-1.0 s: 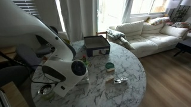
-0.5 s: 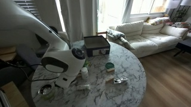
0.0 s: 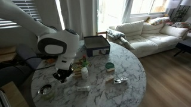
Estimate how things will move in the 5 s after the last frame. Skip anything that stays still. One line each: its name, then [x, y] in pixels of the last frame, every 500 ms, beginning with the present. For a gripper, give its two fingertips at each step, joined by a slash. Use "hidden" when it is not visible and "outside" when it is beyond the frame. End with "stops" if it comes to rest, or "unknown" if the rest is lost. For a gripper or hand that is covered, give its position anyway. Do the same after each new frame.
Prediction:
translucent plastic pitcher lid: [64, 82] [60, 73] [58, 62] [58, 62] [59, 64] [61, 65] stops
gripper: [62, 83]/[62, 82] [59, 75]/[59, 75] [58, 63]/[58, 63] [59, 61]/[59, 61] [59, 65]/[59, 64] [62, 64]/[62, 63] [62, 64]/[62, 64] [61, 65]/[63, 63] [58, 68]/[62, 62] [57, 73]/[63, 66] [54, 74]/[60, 66]

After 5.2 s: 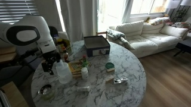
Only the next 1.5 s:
gripper: [53, 74]/[59, 66] [55, 73]/[62, 64] [56, 72]/[63, 63] [53, 65]/[60, 57]

